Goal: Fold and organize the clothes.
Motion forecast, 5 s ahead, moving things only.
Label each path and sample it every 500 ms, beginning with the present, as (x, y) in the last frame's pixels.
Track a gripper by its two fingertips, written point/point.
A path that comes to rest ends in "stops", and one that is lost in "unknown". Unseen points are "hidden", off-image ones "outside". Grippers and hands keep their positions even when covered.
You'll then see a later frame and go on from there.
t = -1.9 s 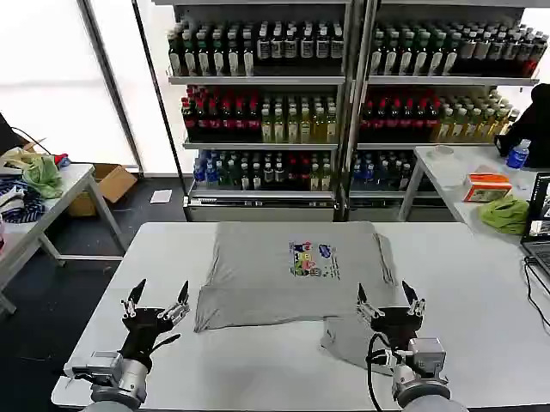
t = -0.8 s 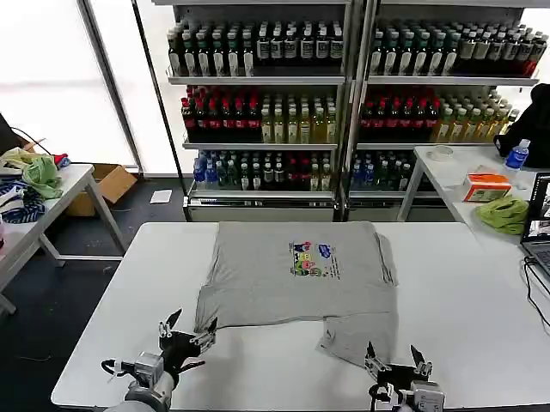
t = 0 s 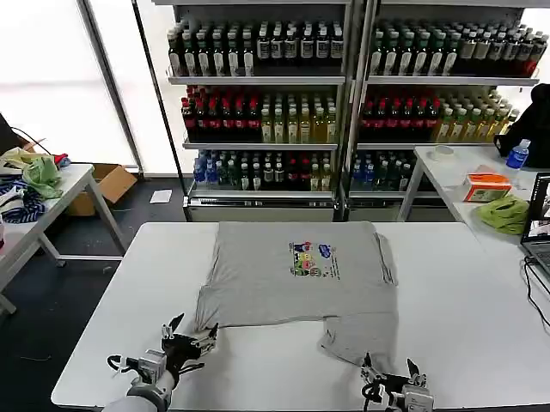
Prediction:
gray printed T-shirt: (304, 280) (304, 280) (305, 280) (302, 279) (300, 276) (298, 271) (297, 265) (296, 259) (295, 255) stops
robot's left gripper: (188, 313)/(216, 320) (202, 320)/(208, 321) (208, 328)/(208, 328) (205, 324)/(205, 324) (206, 305)/(206, 305) (207, 287)/(207, 287) (207, 273)/(207, 273) (210, 266)/(210, 266) (213, 260)/(213, 260) (201, 256)/(226, 259) (197, 260)/(222, 262)
robot's right gripper: (369, 351)/(404, 355) (381, 357)/(385, 357) (380, 359)/(380, 359) (377, 355)/(377, 355) (380, 326)/(380, 326) (383, 299)/(383, 299) (382, 270)/(382, 270) (379, 254)/(379, 254) (372, 239)/(372, 239) (351, 240)/(379, 238) (350, 240)/(377, 241)

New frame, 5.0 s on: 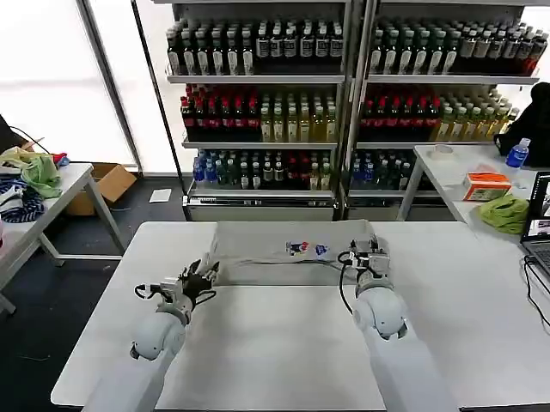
gray printed T-shirt: (294, 253) (294, 253) (294, 253) (294, 253) (294, 253) (296, 254) (298, 256) (298, 265) (298, 283) (298, 300) (298, 309)
robot's left gripper: (197, 260)/(222, 262) (190, 264)/(216, 267) (195, 275)/(221, 279) (202, 276)/(228, 280) (196, 268)/(222, 271) (209, 275)/(209, 275) (211, 282)/(211, 282) (205, 281)/(205, 281) (199, 299)/(199, 299) (187, 322)/(187, 322) (162, 338)/(196, 345)
robot's right gripper: (350, 240)/(377, 241) (364, 251)/(392, 254) (372, 269)/(401, 272) (371, 271)/(399, 275) (367, 273)/(395, 276) (383, 285)/(383, 285) (379, 291)/(379, 291) (378, 293)/(378, 293) (387, 311)/(387, 311) (396, 342)/(396, 342) (389, 356)/(426, 360)

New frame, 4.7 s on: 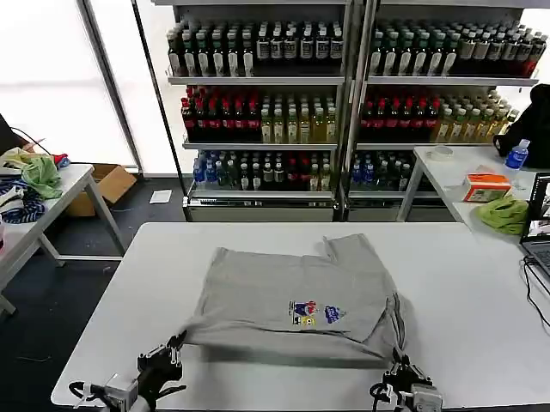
robot's left gripper: (184, 331)/(184, 331) (163, 340)/(197, 347) (157, 312)/(193, 320) (170, 280)/(201, 290) (183, 251)/(210, 259) (193, 237)/(217, 244) (204, 241)/(227, 248) (204, 245)/(226, 252) (217, 253)/(217, 253) (221, 260)/(221, 260) (217, 258)/(217, 258)
robot's right gripper: (395, 350)/(403, 351) (393, 351)/(430, 356) (403, 315)/(442, 320) (378, 267)/(412, 266) (356, 232)/(383, 224) (360, 219)/(385, 213) (358, 232)/(382, 228) (350, 242)/(373, 239) (354, 249)/(368, 247) (362, 254)/(362, 254) (362, 252)/(362, 252)

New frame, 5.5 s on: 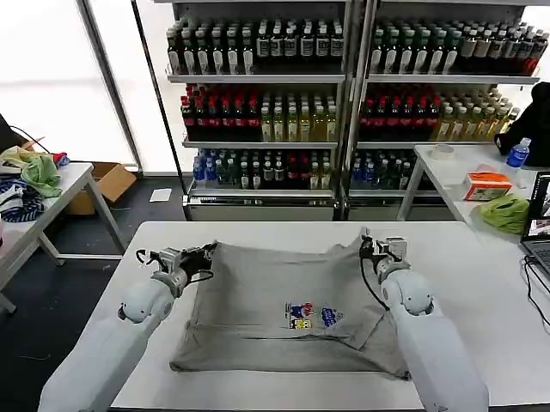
gray printed T-shirt: (294, 312) (294, 312) (291, 325) (293, 332) (294, 335) (294, 335) (294, 335) (294, 335) (294, 335) (292, 335) (266, 332)
robot's left gripper: (216, 244)/(216, 244) (212, 248)/(212, 248) (207, 272)/(207, 272) (203, 299)/(203, 299) (189, 301)/(216, 311) (178, 293)/(206, 303) (172, 301)/(201, 305) (180, 309)/(208, 312) (199, 317)/(199, 317) (199, 317)/(199, 317) (181, 312)/(181, 312)
robot's right gripper: (364, 233)/(364, 233) (365, 237)/(365, 237) (373, 271)/(373, 271) (387, 306)/(387, 306) (373, 325)/(404, 320) (393, 315)/(427, 312) (402, 291)/(439, 290) (401, 290)/(439, 289) (405, 285)/(443, 284) (414, 279)/(452, 279) (421, 271)/(460, 272)

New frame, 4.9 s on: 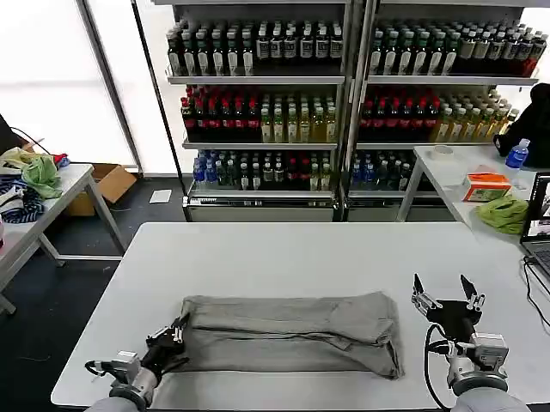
gray printed T-shirt: (285, 334) (189, 326) (150, 320) (175, 324) (197, 324) (200, 324) stops
robot's left gripper: (190, 314)/(190, 314) (98, 297)/(98, 297) (41, 275)/(41, 275) (122, 282)/(122, 282) (208, 299)/(208, 299) (247, 300)/(247, 300) (243, 299)/(269, 312) (230, 279)/(258, 287) (164, 267)/(194, 268) (151, 279)/(181, 278) (150, 285)/(179, 283)
robot's right gripper: (420, 272)/(459, 273) (419, 268)/(457, 269) (422, 270)/(461, 271) (425, 276)/(465, 278) (426, 288)/(466, 291) (425, 294)/(464, 298) (421, 295)/(460, 299) (409, 289)/(445, 290) (395, 281)/(430, 281) (390, 281)/(425, 280) (389, 282)/(424, 282)

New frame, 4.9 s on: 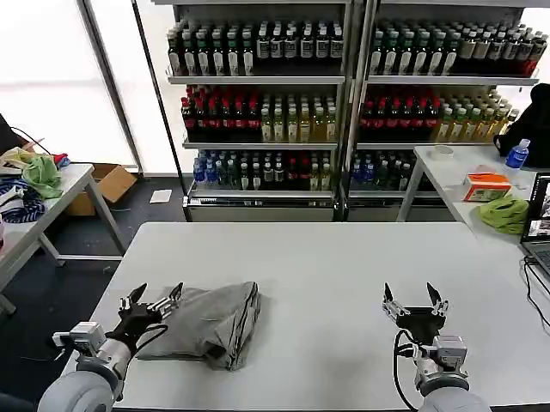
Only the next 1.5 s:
robot's left gripper: (149, 281)/(179, 280) (149, 298)/(178, 296) (149, 308)/(177, 306) (157, 310)/(169, 309)

